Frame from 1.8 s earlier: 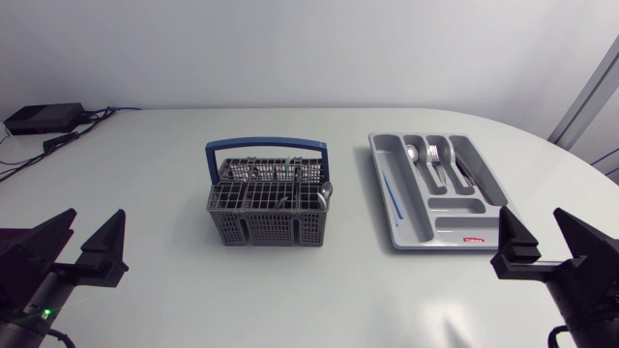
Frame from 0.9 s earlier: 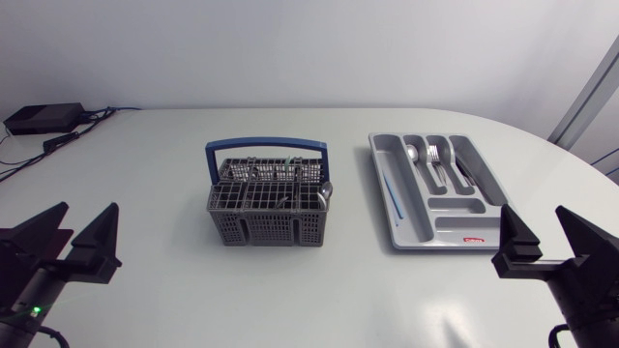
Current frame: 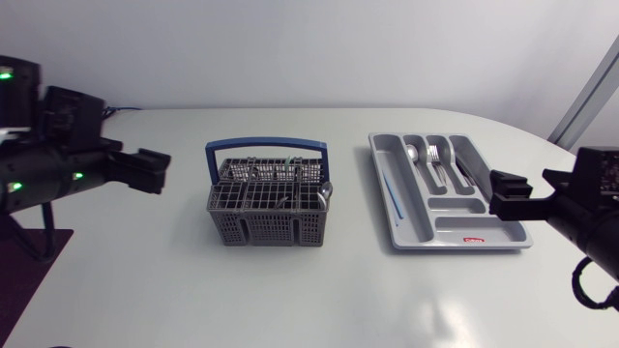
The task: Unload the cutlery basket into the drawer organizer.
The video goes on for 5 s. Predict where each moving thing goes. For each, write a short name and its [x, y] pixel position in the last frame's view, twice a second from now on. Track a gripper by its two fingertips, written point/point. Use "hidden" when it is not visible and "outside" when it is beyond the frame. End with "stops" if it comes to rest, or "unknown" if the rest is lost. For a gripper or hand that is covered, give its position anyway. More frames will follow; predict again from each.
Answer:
robot's left gripper: [126, 153]/[175, 168] [212, 172]/[246, 208] [258, 191]/[283, 230] [266, 198]/[286, 226] [272, 199]/[280, 210] [272, 200]/[275, 204] [275, 186]/[277, 189] [265, 195]/[277, 213] [251, 186]/[264, 223] [262, 205]/[266, 243] [267, 195]/[269, 229]
robot's right gripper: [487, 175]/[543, 175] [457, 204]/[505, 194] [442, 209]/[488, 195] [438, 210]/[483, 195] [437, 211]/[483, 195] [439, 209]/[486, 192] [437, 209]/[483, 193] [437, 209]/[484, 192] [433, 217]/[479, 198] stops

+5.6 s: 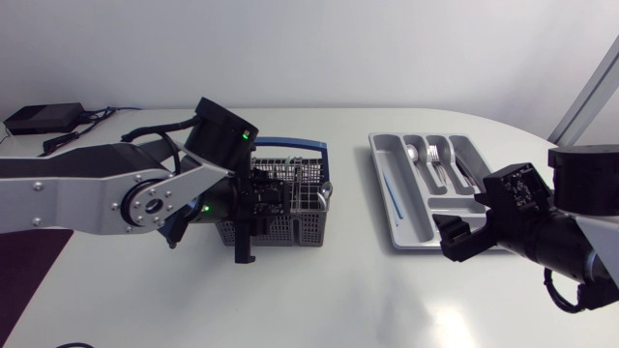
small metal teaspoon: [281, 215] [281, 215] [280, 212] [278, 208] [271, 196] [297, 178] [345, 160] [375, 152] [380, 157] [384, 161] [384, 161]
robot's left gripper: [275, 205]/[275, 220] [276, 208]/[276, 209] [275, 202]/[275, 203] [272, 198]/[272, 200] [265, 186]/[265, 188] [254, 125]/[254, 126] [328, 142]/[328, 143] [356, 143]/[357, 144] [367, 153]/[368, 153] stops
robot's right gripper: [431, 220]/[475, 199] [430, 221]/[474, 201] [430, 223]/[474, 202] [431, 224]/[475, 203] [432, 225]/[477, 204] [440, 215]/[489, 191] [421, 202]/[471, 170] [387, 193]/[430, 158] [370, 182]/[400, 153] [371, 176]/[388, 159] [371, 170]/[383, 158]

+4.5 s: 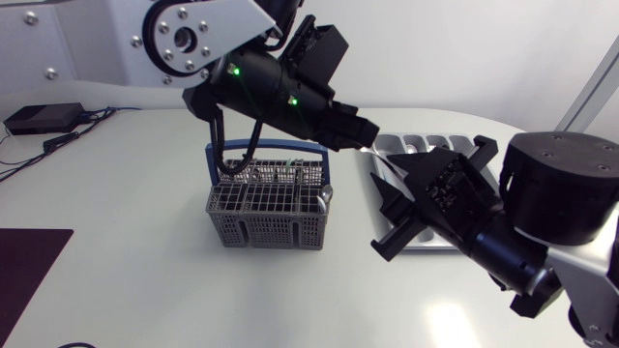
small metal teaspoon: [384, 161] [384, 161] [384, 167] [383, 169] [380, 175] [409, 196] [451, 209] [477, 212] [476, 225] [475, 239] [478, 239]
robot's left gripper: [362, 152]/[363, 152] [363, 153]/[364, 154] [362, 160]/[363, 161] [362, 162]/[363, 163] [345, 150]/[364, 157] [288, 83]/[324, 86] [290, 114]/[322, 133] [310, 160]/[329, 192] [310, 175]/[307, 215] [312, 183]/[305, 222] [325, 200]/[316, 227]
robot's right gripper: [371, 176]/[388, 159] [371, 170]/[383, 158] [374, 169]/[381, 162] [376, 169]/[377, 168] [377, 174]/[377, 174] [402, 200]/[402, 199] [447, 222]/[447, 222] [469, 214]/[469, 214] [471, 229]/[471, 228] [473, 239]/[472, 221] [473, 255]/[473, 221]

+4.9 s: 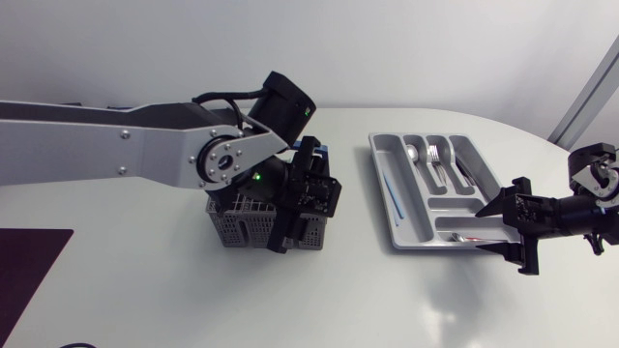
gray cutlery basket with blue handle: [269, 199] [269, 199] [270, 199] [268, 199] [266, 198] [265, 196] [259, 192] stops
robot's left gripper: [327, 200]/[316, 231] [326, 198]/[321, 209] [321, 206]/[320, 207] [318, 199]/[318, 200] [317, 193]/[317, 193] [319, 181]/[319, 181] [313, 178]/[313, 178] [312, 201]/[312, 201] [319, 181]/[319, 181] [319, 175]/[319, 175] [319, 174]/[319, 174]
robot's right gripper: [475, 251]/[474, 219] [472, 260]/[472, 224] [472, 260]/[472, 224] [468, 265]/[468, 228] [465, 269]/[466, 232] [465, 272]/[466, 234] [466, 271]/[466, 234] [464, 274]/[464, 236] [461, 277]/[461, 240] [457, 280]/[457, 243] [455, 270]/[456, 234]

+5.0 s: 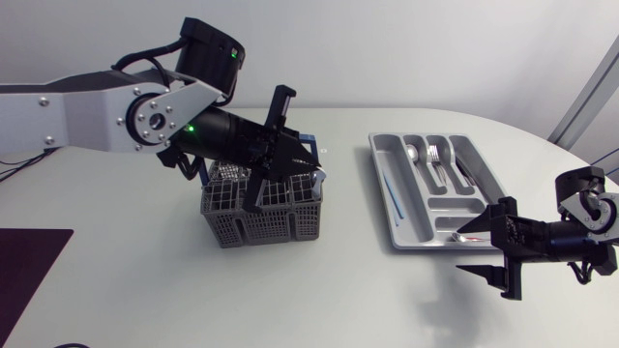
metal table knife: [315, 194] [316, 192] [316, 192] [316, 193] [313, 196] [310, 198] [310, 191] [306, 135] [315, 136] [333, 147] [364, 134]
robot's left gripper: [319, 174]/[319, 174] [321, 172]/[321, 172] [321, 172]/[321, 172] [321, 175]/[321, 175] [317, 181]/[317, 181] [315, 178]/[315, 178] [312, 170]/[312, 170] [309, 101]/[309, 101] [302, 92]/[302, 92] [327, 117]/[327, 117] [350, 106]/[350, 106]
robot's right gripper: [455, 270]/[456, 234] [403, 232]/[407, 204] [358, 201]/[359, 199] [331, 186]/[331, 186] [314, 189]/[314, 189] [311, 190]/[311, 190] [310, 192]/[310, 192] [310, 193]/[310, 193] [339, 192]/[343, 184] [381, 163]/[399, 145] [383, 144]/[405, 130]

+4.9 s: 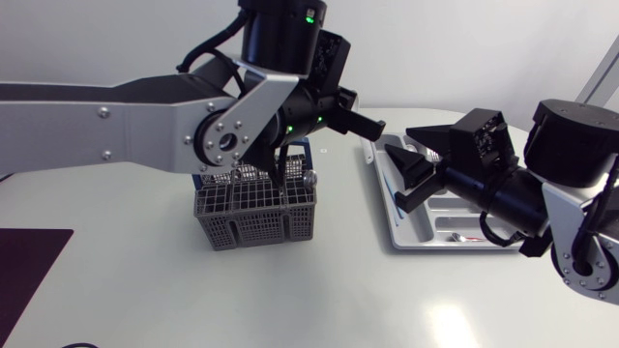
metal table knife: [364, 134] hidden hidden hidden hidden hidden hidden [452, 188] [469, 210] [483, 221] [485, 219]
robot's left gripper: [347, 104]/[347, 104] [357, 110]/[358, 110] [363, 124]/[364, 124] [363, 124]/[364, 124] [363, 124]/[364, 124] [362, 122]/[370, 123] [333, 84]/[365, 85] [309, 121]/[333, 133] [293, 145]/[313, 162] [294, 161]/[313, 177] [307, 166]/[326, 182]
robot's right gripper: [383, 149]/[406, 133] [374, 142]/[394, 130] [367, 142]/[387, 130] [372, 138]/[382, 131] [371, 142]/[379, 137] [374, 141]/[376, 140] [400, 142]/[401, 142] [443, 182]/[444, 182] [462, 204]/[462, 204] [471, 222]/[471, 222] [476, 215]/[476, 215]

